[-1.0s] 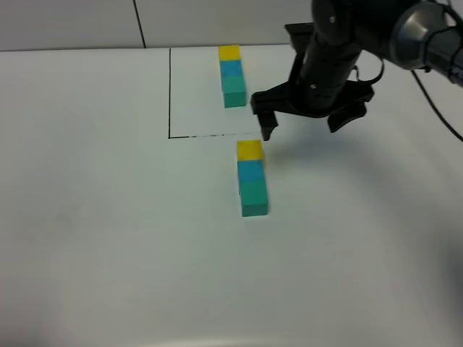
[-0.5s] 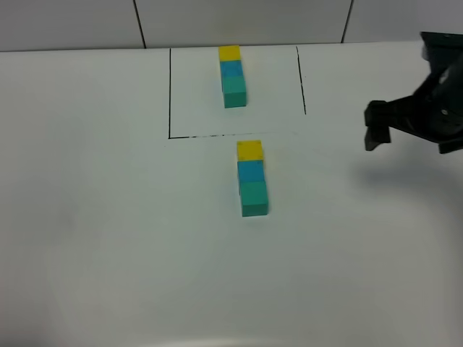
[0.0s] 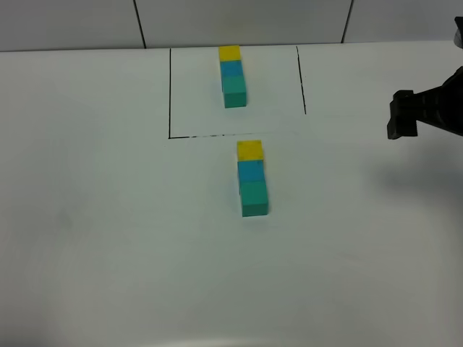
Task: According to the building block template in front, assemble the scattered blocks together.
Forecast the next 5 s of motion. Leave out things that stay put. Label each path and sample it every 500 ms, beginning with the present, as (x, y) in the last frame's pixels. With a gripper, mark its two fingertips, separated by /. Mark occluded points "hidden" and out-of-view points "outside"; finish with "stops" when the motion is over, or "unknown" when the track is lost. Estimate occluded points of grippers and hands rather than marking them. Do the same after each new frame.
black robot gripper: (392, 139)/(462, 143) (418, 88)/(462, 90) outside outside outside outside outside outside outside outside outside

